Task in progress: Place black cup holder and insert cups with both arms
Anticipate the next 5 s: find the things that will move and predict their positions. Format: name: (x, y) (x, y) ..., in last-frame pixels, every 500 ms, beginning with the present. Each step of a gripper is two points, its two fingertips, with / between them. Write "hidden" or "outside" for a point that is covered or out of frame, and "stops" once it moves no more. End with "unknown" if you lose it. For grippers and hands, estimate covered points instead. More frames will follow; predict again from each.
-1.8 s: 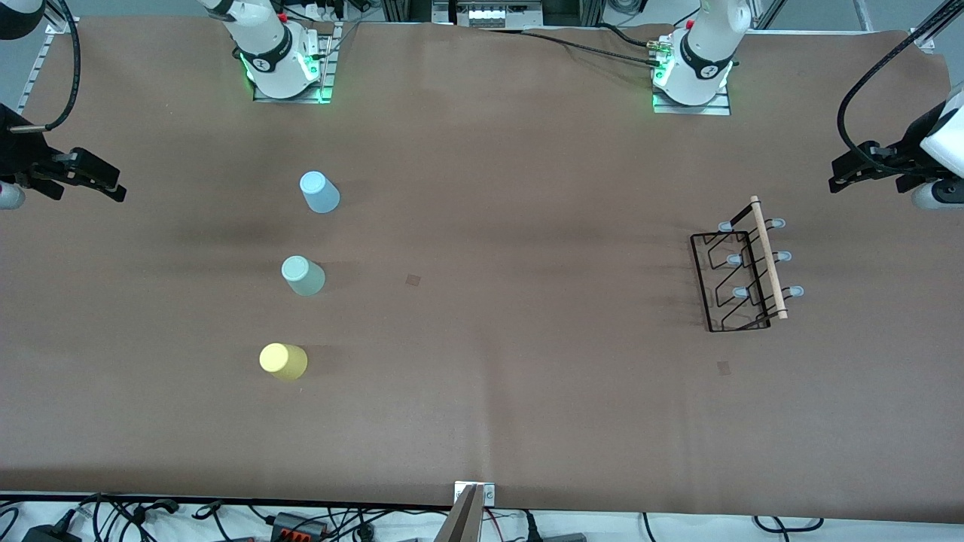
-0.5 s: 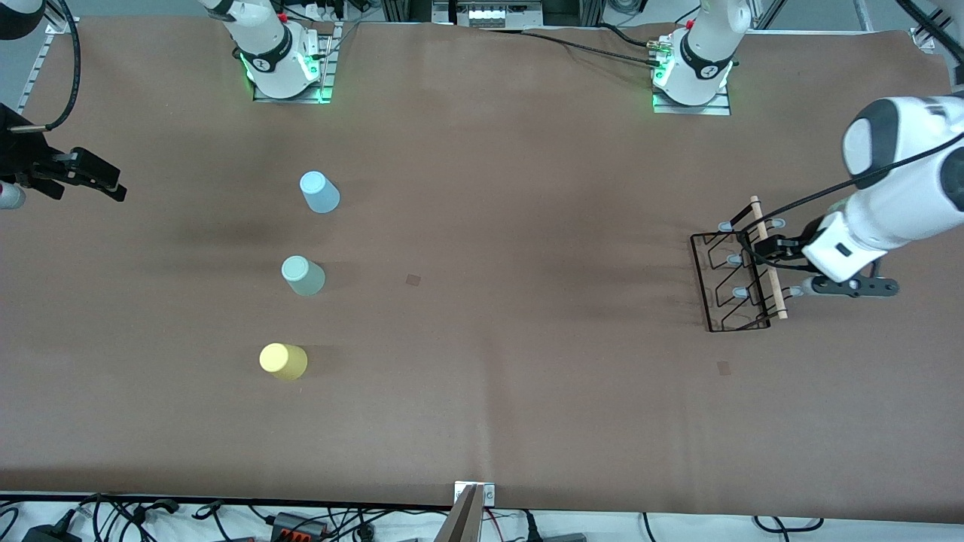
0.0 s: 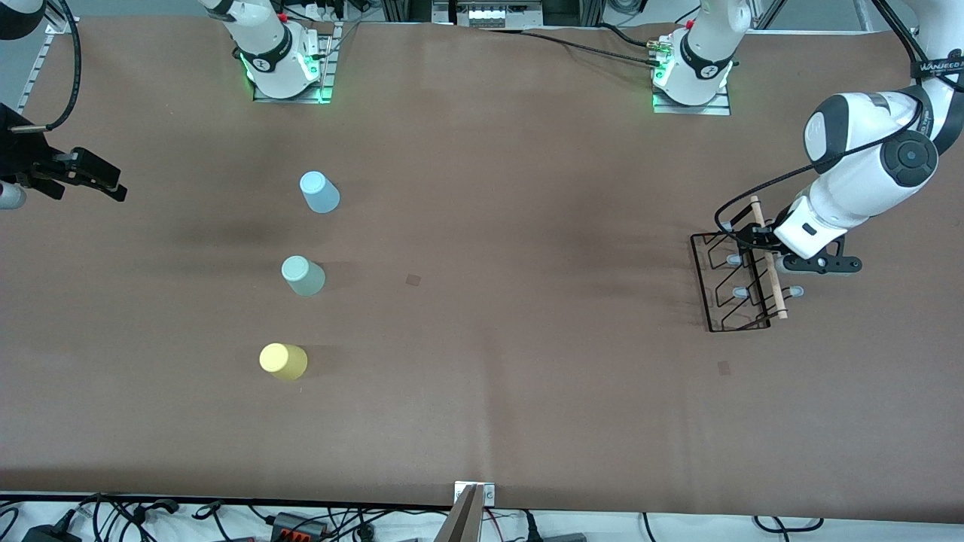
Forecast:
black wire cup holder with wooden handle: (743, 271) (739, 271) (708, 270) (601, 274) (487, 275) (463, 270) stops
robot's left gripper: (741, 250)/(781, 251) (746, 247)/(766, 248) (734, 243)/(742, 244) (608, 243)/(617, 245) (480, 246)/(487, 248) (455, 242)/(462, 242) (454, 251)/(470, 252) (583, 271)/(636, 257) (736, 256)/(794, 249) (825, 164)/(891, 164) (795, 177)/(855, 178)
robot's right gripper: (64, 195)/(121, 197) (65, 195)/(123, 197) (66, 194)/(123, 196) (65, 194)/(122, 196) (67, 194)/(124, 196) (127, 221)/(180, 219) (201, 256)/(248, 251) (255, 273)/(297, 272) (267, 270)/(308, 269) (274, 268)/(312, 267) (275, 274)/(304, 273)

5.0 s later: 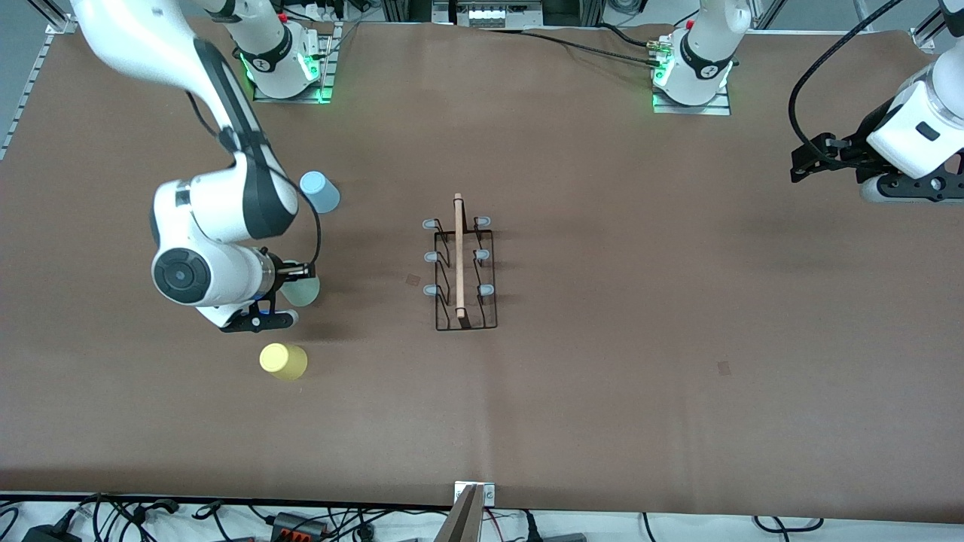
pale green cup: (298, 286) (371, 247) (411, 227) (430, 223) (435, 231) stops
yellow cup: (283, 361) (283, 361) (283, 361) (283, 361) (283, 361) (283, 361) (283, 361) (283, 361) (283, 361) (299, 357) (338, 348)
robot's right gripper: (275, 274)/(305, 272) (348, 234)/(379, 229) (397, 205)/(428, 202) (408, 207)/(439, 204) (411, 213)/(441, 209) (393, 221)/(438, 224) (277, 304)/(321, 322) (235, 351)/(278, 358) (249, 359)/(290, 363) (259, 362)/(289, 365) (278, 361)/(309, 360)

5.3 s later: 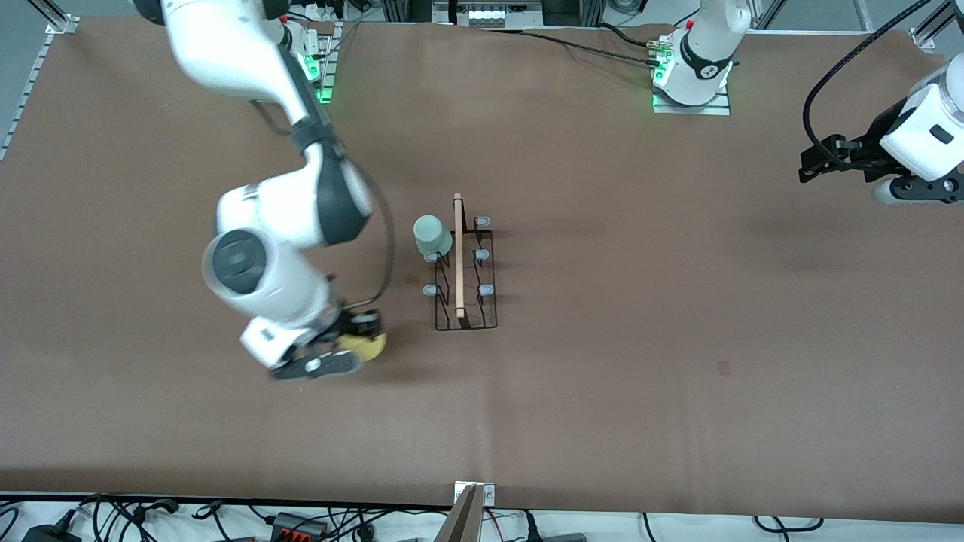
yellow cup: (361, 342) (416, 312) (424, 305) (431, 299) stops
robot's right gripper: (338, 340)/(372, 336) (393, 309)/(425, 309) (404, 300)/(436, 300) (407, 297)/(439, 297) (415, 293)/(446, 292) (397, 295)/(442, 298) (275, 286)/(329, 293) (217, 293)/(273, 299) (125, 285)/(182, 293) (38, 256)/(99, 260) (53, 233)/(111, 237)

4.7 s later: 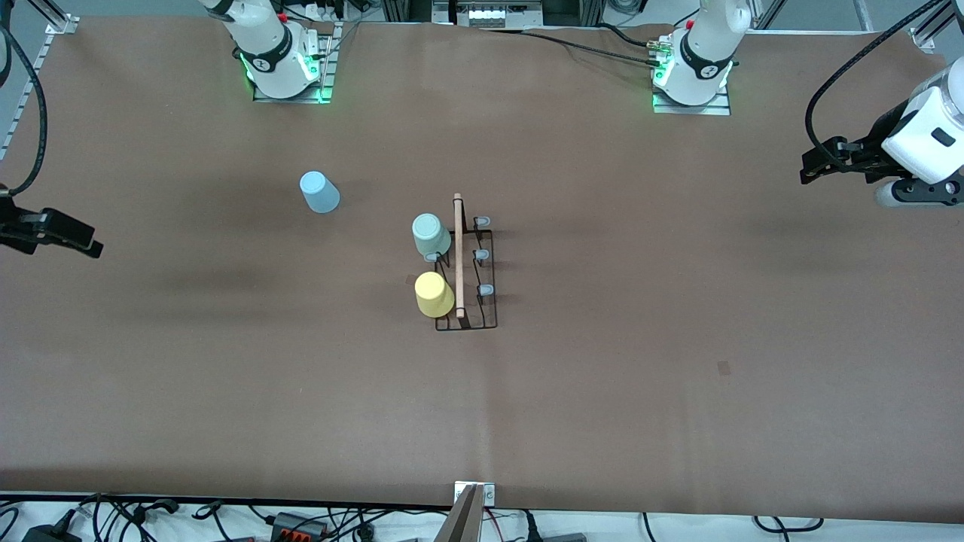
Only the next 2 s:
robot's right gripper: (38, 248)/(98, 252) (59, 225)/(117, 229) (63, 195)/(120, 198) (65, 192)/(122, 195) unknown

